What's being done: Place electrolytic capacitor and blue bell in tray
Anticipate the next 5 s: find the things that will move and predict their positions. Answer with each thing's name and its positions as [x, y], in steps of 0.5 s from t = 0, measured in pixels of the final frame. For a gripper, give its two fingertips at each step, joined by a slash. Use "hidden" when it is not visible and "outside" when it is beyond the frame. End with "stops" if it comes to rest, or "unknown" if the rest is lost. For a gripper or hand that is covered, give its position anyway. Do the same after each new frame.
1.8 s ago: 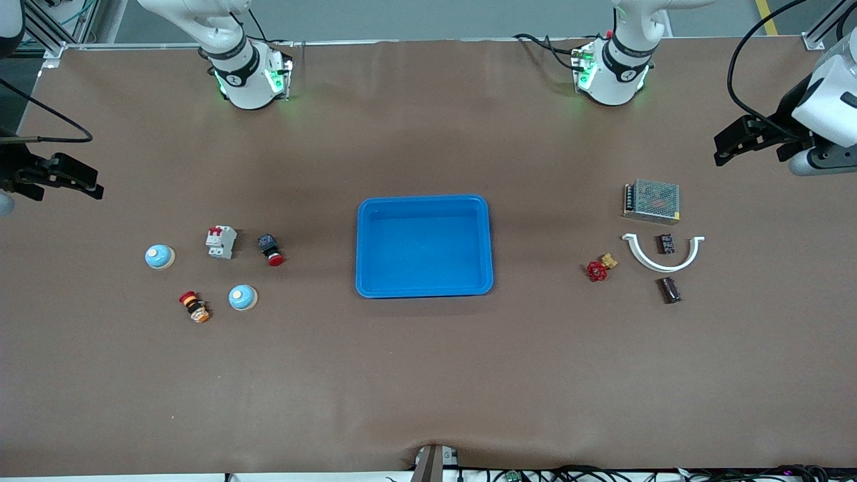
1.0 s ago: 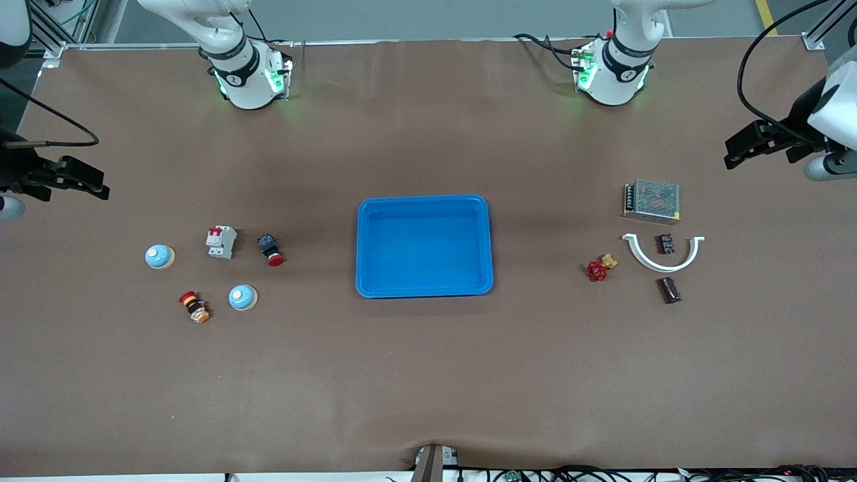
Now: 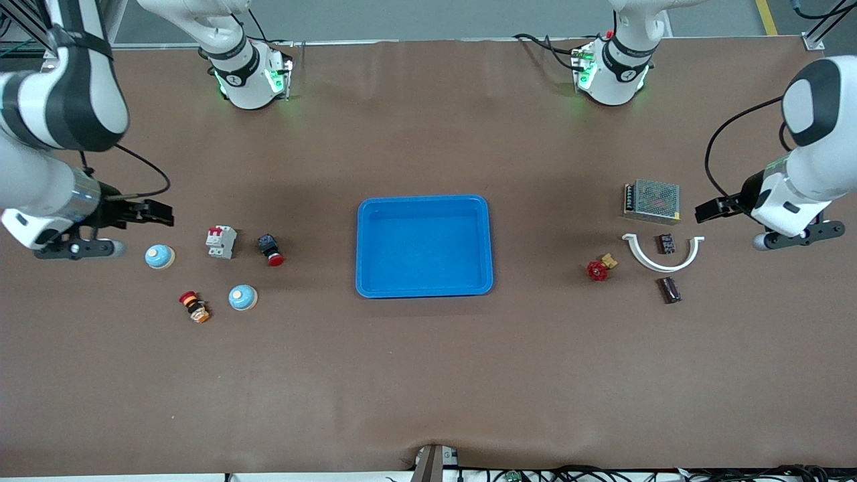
black electrolytic capacitor: [666, 244] [666, 244] [666, 244] [666, 244] [666, 244] [668, 246] [670, 248] [678, 244] [657, 242] [616, 237] [567, 233]
robot's left gripper: [699, 220]/[741, 211] [673, 228]/[706, 221] [673, 236]/[700, 232] [662, 240]/[686, 237] [663, 245]/[683, 242] [661, 247]/[676, 245] [666, 255]/[678, 253] [677, 251]/[690, 250] [656, 248]/[670, 246] [619, 244]/[633, 241] [567, 234]/[580, 230]
robot's right gripper: [129, 225]/[173, 222] [174, 257]/[213, 254] [196, 276]/[234, 272] [207, 286]/[243, 281] [211, 295]/[246, 290] [217, 299]/[252, 295] [222, 298]/[256, 294] [225, 297]/[259, 293] [227, 297]/[259, 293] [231, 297]/[256, 294] [236, 298]/[261, 294]

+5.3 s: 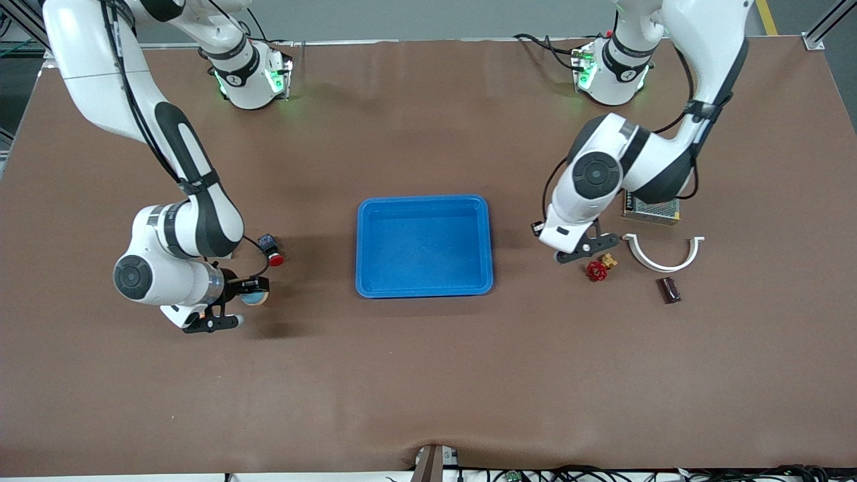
blue bell: [253, 292] [272, 283] [327, 256] [361, 240] [391, 225] stops
black electrolytic capacitor: [540, 230] [499, 232] [468, 241] [461, 242] [455, 243] [458, 238] stops
robot's left gripper: [550, 233]/[563, 229] [506, 230]/[517, 224] [475, 238]/[485, 230] [461, 238]/[468, 229] [457, 241]/[463, 231] [459, 261]/[473, 233] [489, 279]/[507, 248] [542, 292]/[565, 261] [600, 304]/[626, 275] [649, 308]/[677, 282] [665, 312]/[693, 289]
robot's right gripper: [242, 291]/[266, 287] [257, 281]/[282, 282] [319, 248]/[345, 253] [360, 231]/[385, 237] [377, 219]/[401, 225] [383, 215]/[406, 220] [383, 217]/[406, 222] [384, 222]/[407, 227] [383, 222]/[410, 228] [373, 210]/[407, 216] [270, 224]/[312, 218]

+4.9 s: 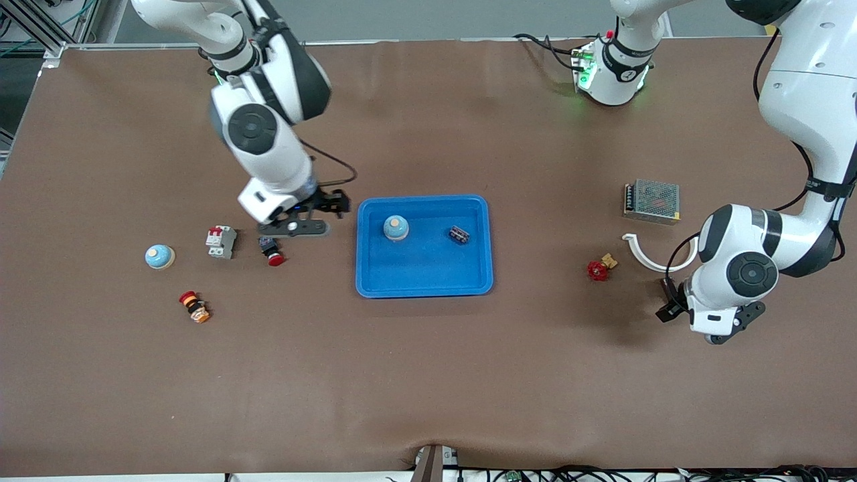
dark brown electrolytic capacitor: [669, 289] [669, 289] [664, 293] [659, 297] [648, 297] [605, 291] [536, 279] [479, 272] [463, 272] stops
robot's left gripper: [666, 312]/[694, 289] [661, 306]/[687, 288] [666, 301]/[680, 292] [659, 306]/[669, 300] [652, 306]/[663, 299] [609, 297]/[618, 289] [541, 280]/[549, 271] [481, 270]/[486, 260] [464, 280]/[467, 270] [462, 277]/[465, 266] [460, 284]/[468, 258]
robot's right gripper: [301, 215]/[341, 214] [181, 256]/[221, 235] [118, 279]/[152, 248] [119, 282]/[148, 252] [130, 273]/[158, 246] [135, 274]/[162, 248] [142, 272]/[168, 247] [144, 271]/[169, 246] [147, 271]/[172, 246] [153, 269]/[171, 251] [152, 277]/[170, 259]

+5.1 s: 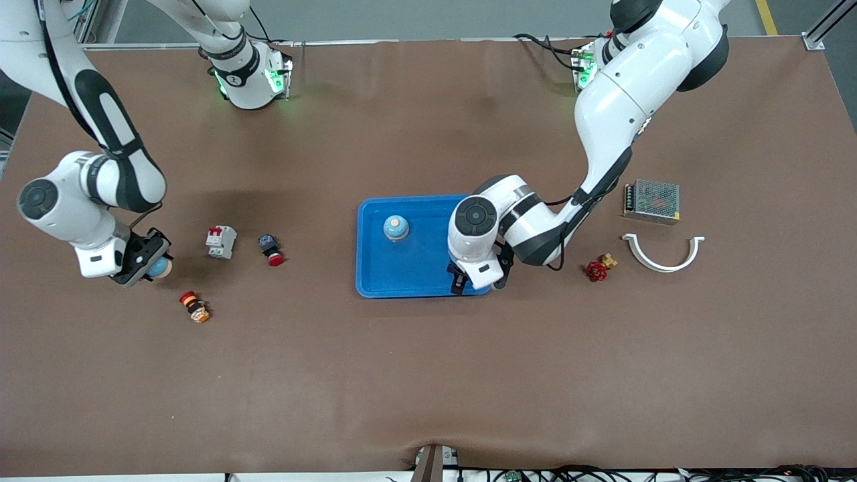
blue bell: [158, 266] [152, 271] [225, 261] [305, 262] [357, 263] [382, 264] [392, 263] stops
robot's left gripper: [459, 286]/[468, 256] [466, 297]/[476, 264] [512, 314]/[530, 279] [568, 320]/[594, 286] [602, 307]/[636, 277] [624, 290]/[664, 264] [668, 259]/[713, 237] [706, 215]/[758, 200] [712, 181]/[769, 171] [699, 167]/[754, 159] [697, 158]/[754, 155]
robot's right gripper: [150, 278]/[168, 259] [138, 283]/[160, 262] [212, 269]/[241, 256] [290, 262]/[320, 258] [362, 263]/[389, 261] [370, 265]/[395, 263] [379, 264]/[403, 261] [383, 265]/[406, 262] [382, 265]/[406, 262] [376, 263]/[410, 259] [355, 236]/[393, 232]

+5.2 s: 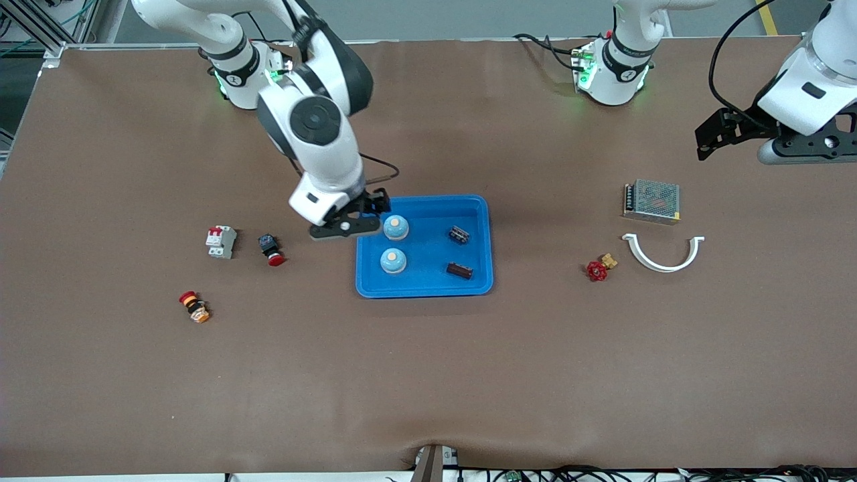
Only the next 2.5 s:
robot's left gripper: [701, 157]/[758, 156] [704, 158]/[761, 157] [710, 159]/[767, 157] [709, 158]/[766, 157] [710, 158]/[768, 156] [718, 153]/[777, 151]
robot's right gripper: [334, 222]/[375, 217] [250, 209]/[298, 202] [135, 224]/[186, 223] [52, 232]/[109, 229] [34, 207]/[94, 206] [35, 209]/[94, 210]

